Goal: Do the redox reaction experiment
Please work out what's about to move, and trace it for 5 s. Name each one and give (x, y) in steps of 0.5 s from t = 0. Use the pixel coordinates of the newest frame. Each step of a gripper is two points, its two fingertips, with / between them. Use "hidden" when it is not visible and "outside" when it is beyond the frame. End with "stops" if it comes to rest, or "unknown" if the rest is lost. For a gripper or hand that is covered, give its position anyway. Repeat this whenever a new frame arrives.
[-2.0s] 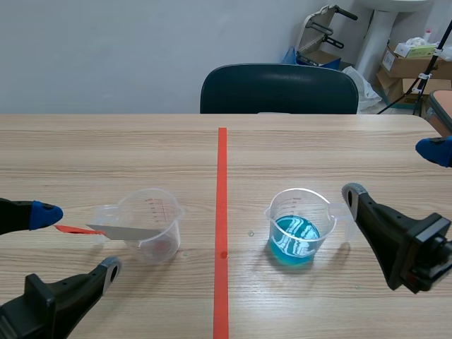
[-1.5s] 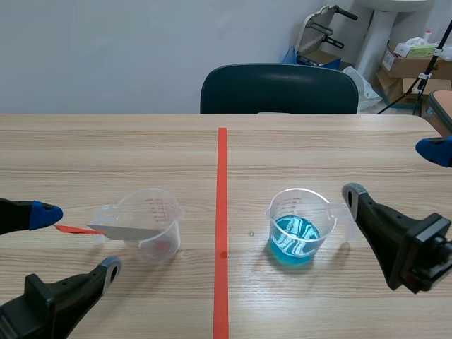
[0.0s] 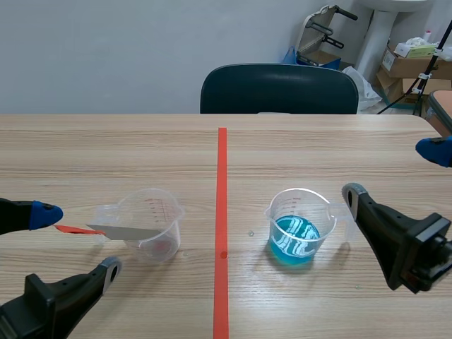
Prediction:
robot's left gripper: (60, 218)/(113, 260) (60, 218)/(113, 260) (60, 218)/(113, 260) (60, 218)/(113, 260) (60, 218)/(113, 260) (60, 218)/(113, 260) (15, 209)/(79, 253) outside outside outside outside
robot's right gripper: (360, 187)/(430, 149) (359, 190)/(429, 150) (350, 187)/(418, 141) (275, 199)/(335, 137) (208, 211)/(261, 139) (170, 231)/(217, 153) (137, 246)/(183, 166) (92, 248)/(138, 169) (65, 246)/(109, 175) (75, 216)/(98, 183) (92, 189)/(93, 188)

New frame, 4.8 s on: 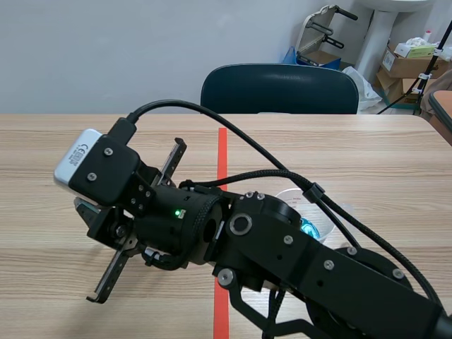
metal strip with red tape tab: hidden hidden (122, 194) (108, 140) (106, 124) stops
robot's right gripper: (86, 196)/(95, 185) (105, 174)/(106, 173) (96, 161)/(97, 160) (77, 82)/(78, 81) (76, 53)/(77, 52) stops

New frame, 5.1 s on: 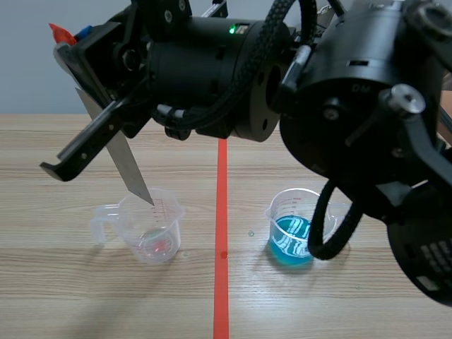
metal strip with red tape tab: (105, 122) (119, 121) (185, 117) (238, 123) (291, 130) (325, 122) (324, 120) (322, 124) stops
robot's right gripper: (74, 53)/(76, 51) (73, 56)/(75, 55) (173, 51)/(174, 50) (270, 56)/(271, 55) (326, 55)/(326, 53) (344, 50)/(345, 48) (336, 58)/(337, 57) stops

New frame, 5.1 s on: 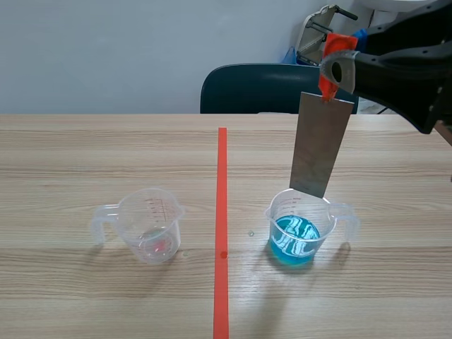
robot's left gripper: outside outside outside outside outside outside (104, 208)/(104, 208) (193, 183)/(193, 183) (244, 179)/(244, 179) (247, 183)/(247, 183) (268, 187)/(268, 187)

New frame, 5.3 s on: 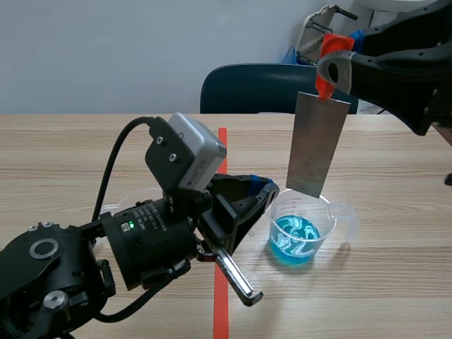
metal strip with red tape tab: (319, 124) (319, 124) (319, 124) (319, 124) (319, 124) (319, 124) (319, 124) (319, 124) (319, 124) (319, 124) (316, 136)
robot's left gripper: (271, 187)/(271, 187) (255, 192)/(269, 206) (145, 191)/(186, 239) (36, 210)/(84, 291) (12, 252)/outside outside outside outside stops

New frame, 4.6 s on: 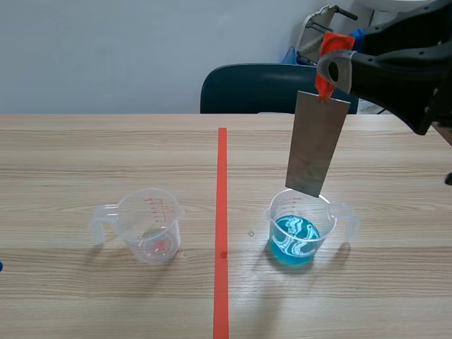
metal strip with red tape tab: (319, 124) (315, 140) (312, 156) (308, 170) (303, 184) (299, 198) stops
robot's right gripper: (333, 57)/(334, 56) (334, 70)/(334, 68) (318, 101)/(319, 100) (304, 145)/(304, 144) (299, 162)/(300, 161) stops

